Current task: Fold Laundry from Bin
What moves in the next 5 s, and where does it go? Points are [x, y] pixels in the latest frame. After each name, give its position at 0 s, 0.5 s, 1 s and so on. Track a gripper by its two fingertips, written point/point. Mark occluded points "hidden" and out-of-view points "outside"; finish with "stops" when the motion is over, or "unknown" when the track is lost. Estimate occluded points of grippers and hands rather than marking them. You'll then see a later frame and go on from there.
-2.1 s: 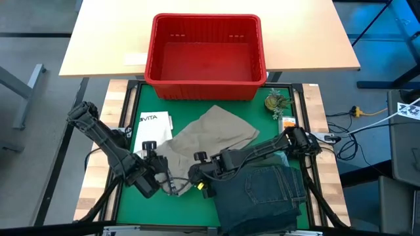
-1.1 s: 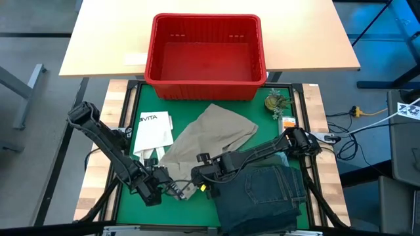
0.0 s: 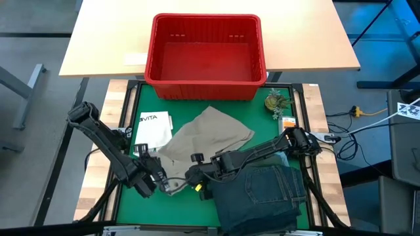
beige printed t-shirt: [201, 144] [198, 148] [205, 144] [214, 141] [227, 138] [234, 135] [236, 134] [234, 134] stops
left gripper: [167, 187]/[169, 186] [160, 183]/[162, 181] [176, 166]/[177, 164] [199, 144]/[200, 142] [220, 129]/[221, 126] [232, 127]/[232, 124] [236, 129]/[236, 126] [231, 125]/[231, 120] [221, 119]/[221, 108] [217, 123]/[218, 112] [214, 127]/[215, 117]
right gripper: [184, 186]/[182, 183] [180, 191]/[179, 189] [193, 180]/[192, 178] [206, 167]/[205, 164] [218, 156]/[217, 154] [225, 152]/[224, 150] [226, 153]/[226, 150] [231, 154]/[230, 148] [238, 154]/[236, 146] [248, 138]/[249, 129] [243, 137]/[244, 130]

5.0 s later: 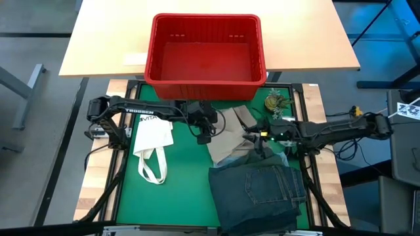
beige printed t-shirt: [232, 133] [237, 133] [242, 133] [245, 133] [245, 133] [245, 133] [244, 133] [238, 131] [229, 128] [224, 128] [222, 128]
left gripper: [214, 127]/[215, 117] [215, 127]/[216, 117] [216, 127]/[217, 118] [216, 127]/[217, 118] [216, 130]/[218, 120] [220, 138]/[222, 128] [224, 144]/[226, 137] [220, 143]/[221, 140] [211, 140]/[212, 137] [207, 143]/[208, 140] [207, 148]/[208, 144]
right gripper: [243, 137]/[244, 130] [249, 136]/[250, 130] [255, 135]/[255, 131] [256, 137]/[256, 133] [255, 138]/[255, 134] [255, 138]/[255, 134] [256, 138]/[256, 135] [255, 136]/[255, 133] [246, 134]/[246, 131] [233, 136]/[233, 133] [229, 141]/[228, 138]

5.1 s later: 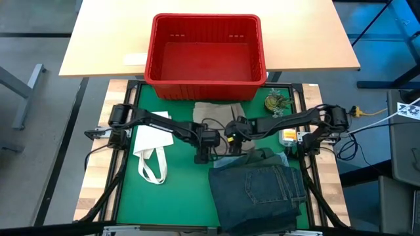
left gripper: [207, 150]/[209, 146] [205, 151]/[207, 144] [207, 135]/[209, 128] [210, 117]/[210, 113] [210, 116]/[210, 112] [208, 117]/[209, 114] [204, 120]/[204, 116] [197, 123]/[198, 118] [190, 131]/[192, 124] [190, 137]/[193, 126] [192, 138]/[196, 125]
right gripper: [229, 143]/[228, 140] [229, 146]/[228, 141] [224, 130]/[224, 125] [221, 118]/[221, 115] [223, 117]/[222, 114] [229, 118]/[228, 115] [241, 119]/[240, 115] [250, 120]/[249, 114] [249, 123]/[248, 113] [242, 126]/[240, 114] [236, 128]/[234, 116]

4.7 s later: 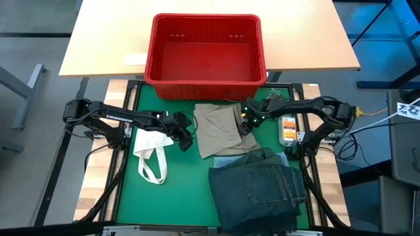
left gripper: [191, 138]/[196, 126] [192, 138]/[197, 125] [193, 138]/[198, 124] [194, 137]/[198, 123] [194, 133]/[198, 119] [194, 129]/[196, 115] [196, 128]/[198, 115] [201, 127]/[202, 119] [202, 127]/[203, 122] [201, 126]/[202, 123] [201, 122]/[202, 119]
right gripper: [239, 127]/[237, 115] [234, 128]/[232, 117] [233, 129]/[231, 118] [233, 130]/[231, 118] [234, 130]/[232, 119] [234, 130]/[232, 119] [234, 130]/[232, 119] [234, 129]/[232, 121] [234, 127]/[233, 123] [234, 123]/[233, 120] [232, 118]/[231, 115]

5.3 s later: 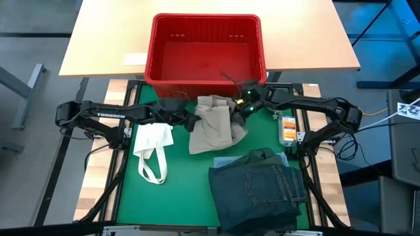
beige printed t-shirt: [217, 125] [228, 133] [239, 154] [249, 175] [251, 183] [254, 190] stops
left gripper: [201, 119]/[201, 117] [207, 128]/[208, 125] [214, 150]/[215, 147] [221, 172]/[223, 169] [222, 178]/[224, 175] [223, 183]/[225, 180] [220, 186]/[224, 180] [218, 181]/[222, 172] [223, 175]/[226, 169] [226, 176]/[228, 171] [226, 175]/[228, 170]
right gripper: [231, 115]/[230, 112] [242, 123]/[242, 120] [258, 143]/[258, 140] [270, 161]/[270, 158] [275, 171]/[274, 168] [279, 181]/[279, 177] [283, 187]/[283, 179] [282, 184]/[281, 173] [272, 181]/[271, 171] [264, 179]/[263, 172] [266, 179]/[265, 173]

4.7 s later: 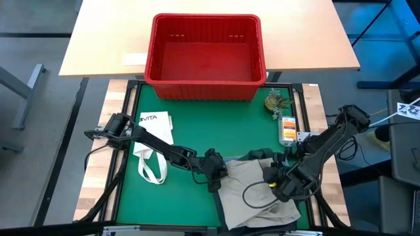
beige printed t-shirt: [256, 193] [254, 194] [253, 194] [253, 194] [244, 193] [235, 193] [218, 187] [213, 186] [212, 187] [214, 188] [216, 189]
folded dark blue jeans: [257, 199] [257, 199] [257, 199] [256, 199] [246, 198] [236, 197] [220, 192] [215, 190] [214, 189] [216, 191] [218, 191]
folded dark green garment: [253, 161] [253, 161] [253, 161] [253, 161] [243, 160] [234, 159] [210, 155] [202, 154] [201, 153] [204, 154] [207, 154]
folded light blue garment: [251, 164] [251, 164] [251, 164] [251, 164] [242, 164] [232, 163] [208, 162] [200, 161] [199, 161] [203, 161] [205, 161]
left gripper: [226, 178]/[228, 173] [226, 174]/[228, 168] [228, 168]/[229, 163] [229, 159]/[231, 154] [225, 150]/[226, 146] [220, 142]/[222, 137] [195, 152]/[198, 146] [174, 178]/[181, 169] [165, 193]/[175, 180] [170, 197]/[179, 184] [175, 198]/[183, 185]
right gripper: [263, 178]/[262, 172] [268, 179]/[267, 173] [283, 182]/[283, 176] [297, 186]/[297, 180] [281, 181]/[281, 175] [265, 176]/[266, 170] [242, 158]/[244, 152] [238, 148]/[238, 143] [240, 155]/[240, 147] [248, 173]/[246, 163] [257, 185]/[254, 172]

